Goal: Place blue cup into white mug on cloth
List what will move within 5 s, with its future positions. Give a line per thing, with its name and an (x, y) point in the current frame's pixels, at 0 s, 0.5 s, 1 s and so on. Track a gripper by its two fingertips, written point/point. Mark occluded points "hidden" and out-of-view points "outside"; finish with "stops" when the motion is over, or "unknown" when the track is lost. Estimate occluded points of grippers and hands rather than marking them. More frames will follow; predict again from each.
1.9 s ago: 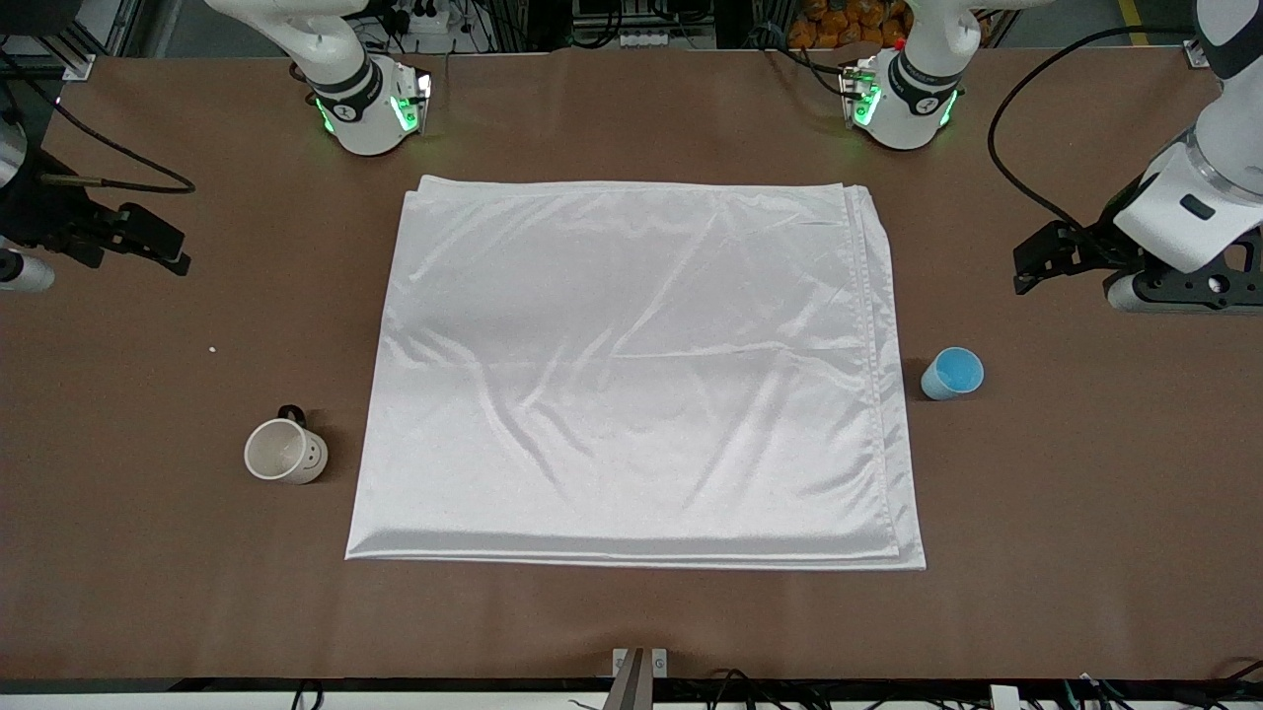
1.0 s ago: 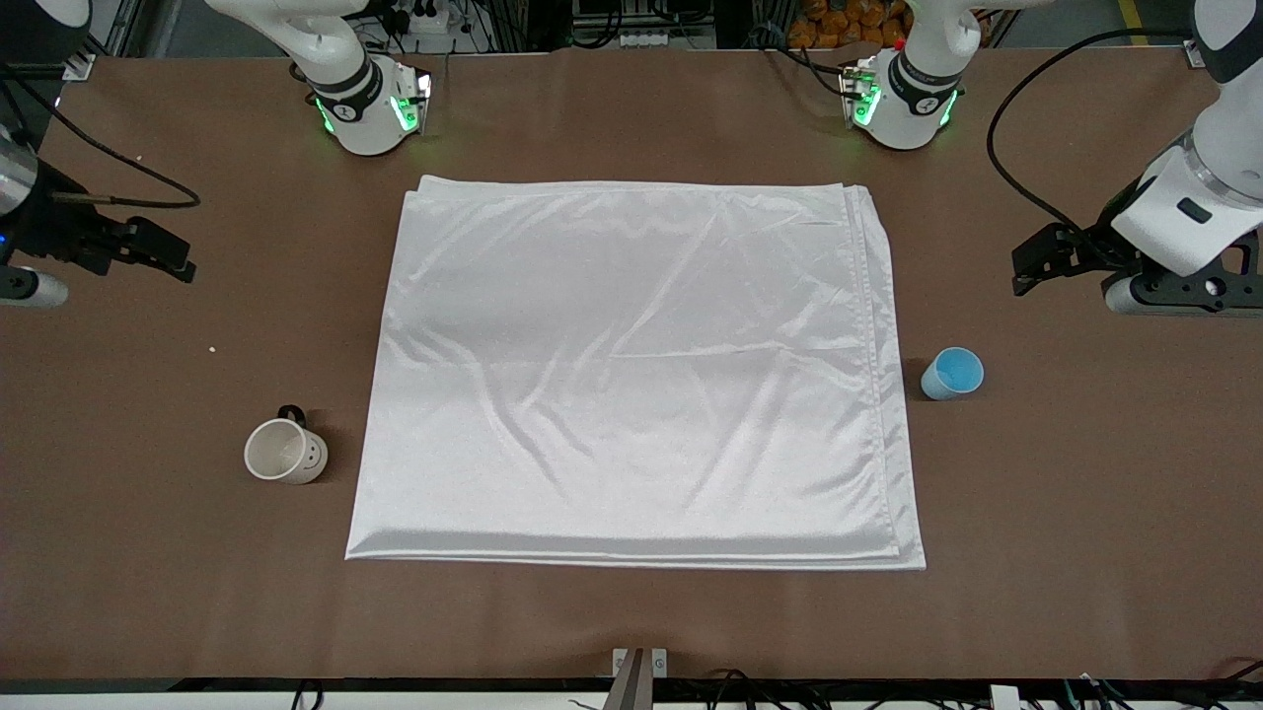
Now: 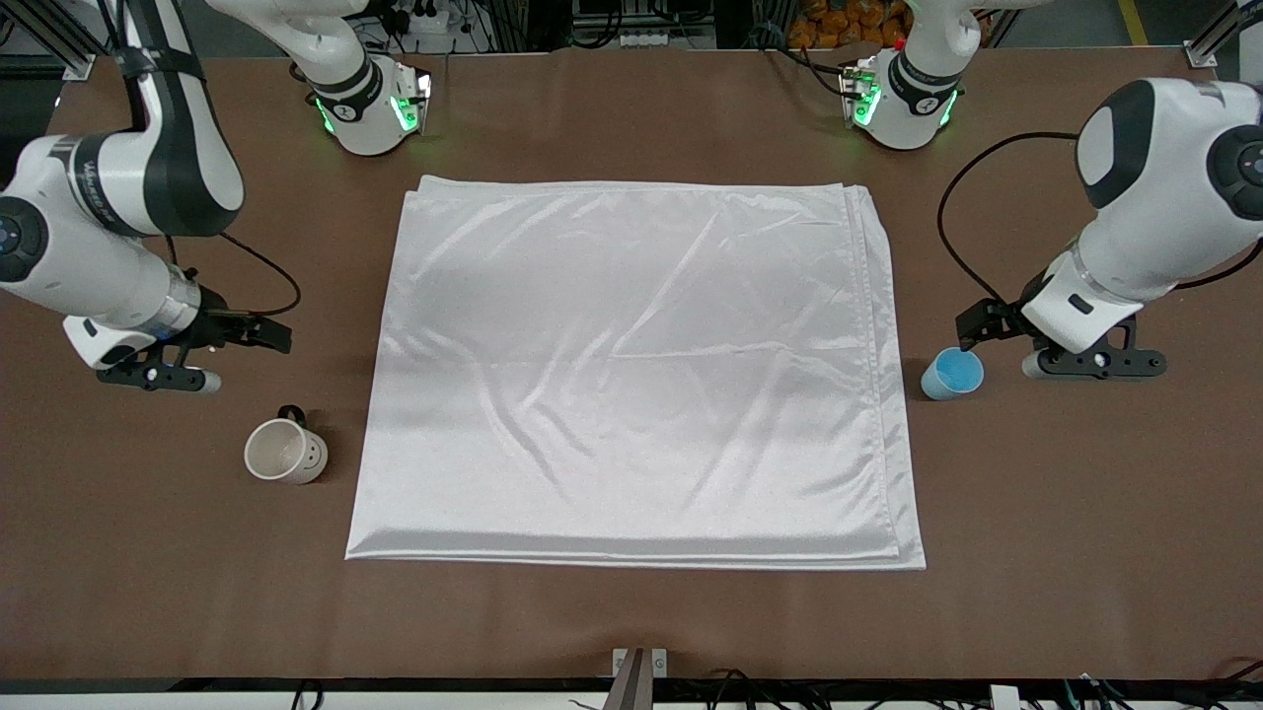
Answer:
white mug: (286, 448) (286, 448) (286, 448) (287, 450) (288, 451) (324, 444) (412, 425) (501, 406) (572, 386) (616, 374) (661, 363)
blue cup: (951, 373) (951, 373) (950, 374) (948, 375) (946, 377) (946, 380) (948, 382) (951, 384) (967, 385) (983, 382) (999, 379)
robot's left gripper: (965, 346)/(1033, 347) (932, 367)/(991, 368) (912, 369)/(967, 369) (904, 369)/(957, 369) (899, 368)/(950, 369) (905, 369)/(937, 369) (926, 371)/(928, 371) (931, 378)/(933, 378) (961, 391)/(963, 391) (996, 387)/(999, 387) (981, 371)/(984, 371)
robot's right gripper: (224, 340)/(284, 346) (242, 376)/(297, 379) (257, 390)/(309, 391) (270, 404)/(318, 404) (289, 409)/(309, 409) (289, 415)/(300, 415) (345, 417)/(356, 416) (496, 369)/(508, 369) (610, 344)/(621, 343) (654, 329)/(665, 328) (655, 326)/(666, 324)

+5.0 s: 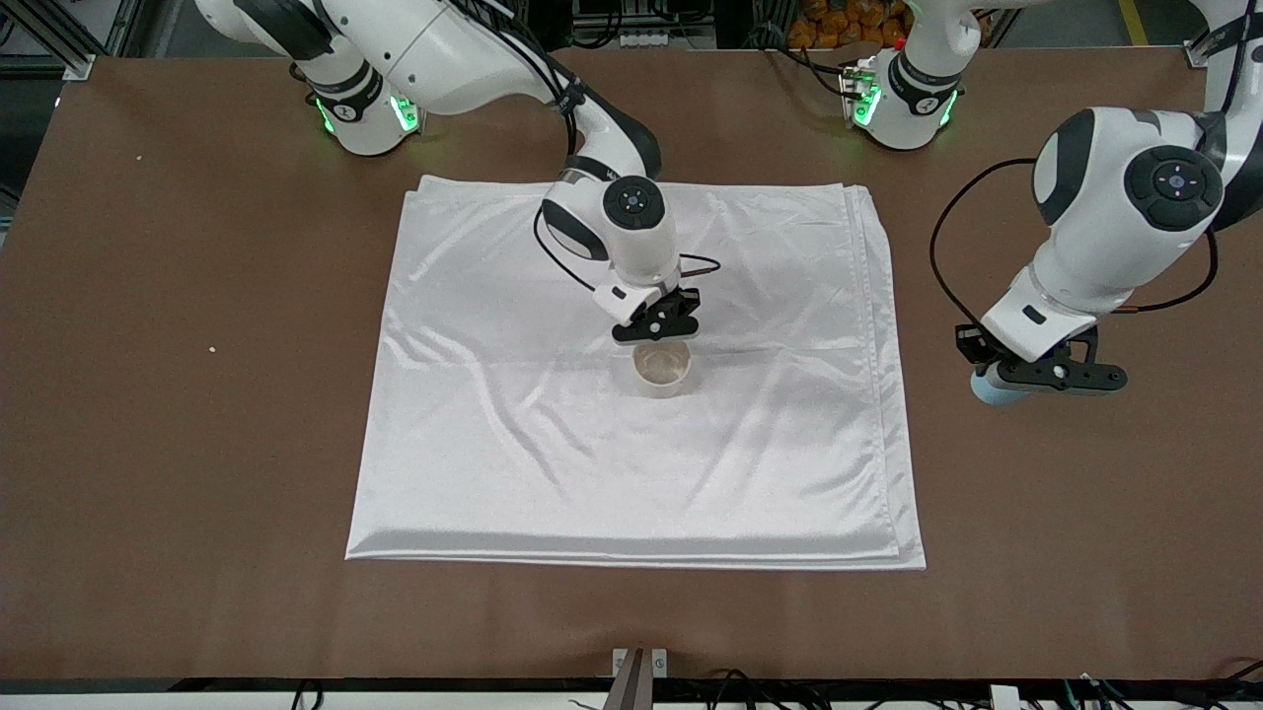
blue cup: (999, 379) (974, 374) (911, 359) (801, 334) (719, 317) (681, 329) (670, 341) (663, 350) (657, 359) stops
robot's left gripper: (981, 371)/(984, 371) (953, 365)/(956, 365) (893, 352)/(896, 352) (781, 324)/(783, 324) (689, 315)/(692, 316) (660, 331)/(662, 331) (652, 343)/(654, 343) (642, 343)/(644, 343) (640, 345)/(649, 345) (624, 350)/(662, 349) (673, 341)/(736, 334)
robot's right gripper: (655, 326)/(666, 324) (631, 321)/(681, 318) (553, 310)/(617, 314) (390, 317)/(462, 317) (190, 313)/(268, 307) (98, 322)/(177, 311) (64, 317)/(151, 305) (59, 295)/(148, 282) (72, 270)/(158, 261) (83, 262)/(167, 256) (82, 262)/(166, 255)

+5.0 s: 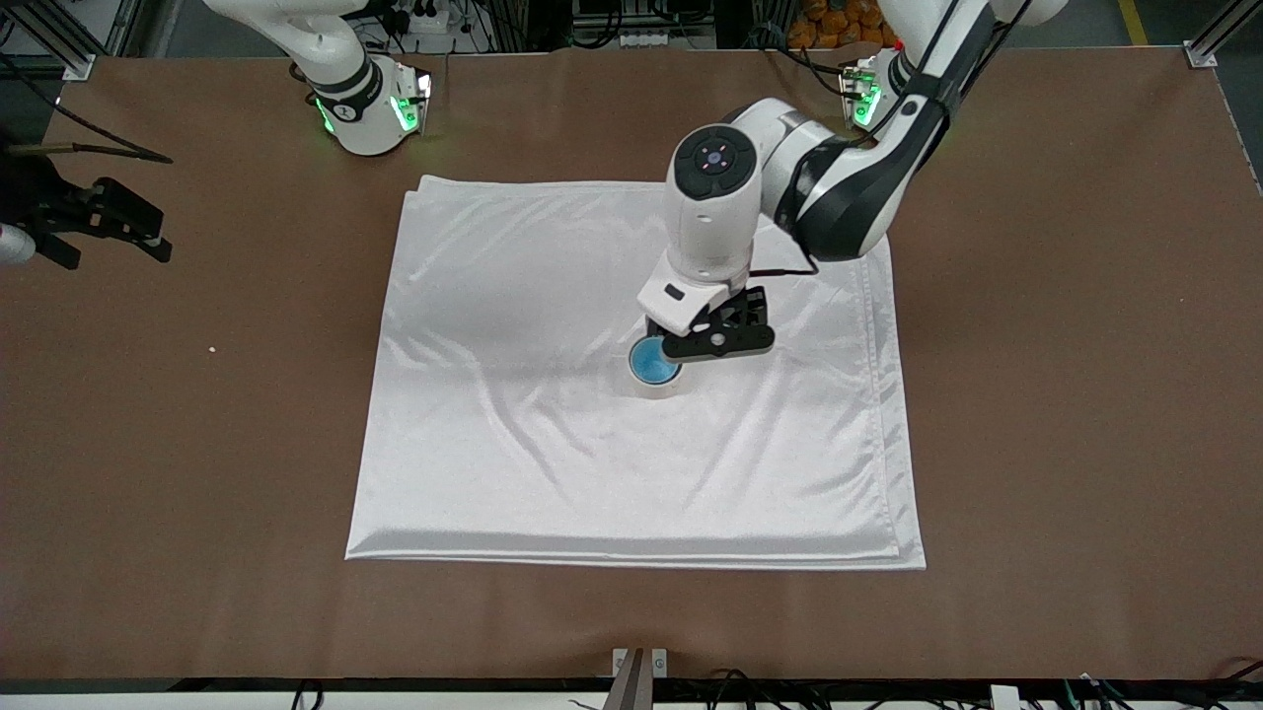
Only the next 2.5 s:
robot's left gripper: (673, 341)/(736, 334) (790, 292)/(860, 289) (919, 256)/(997, 256) (965, 263)/(1049, 264) stops

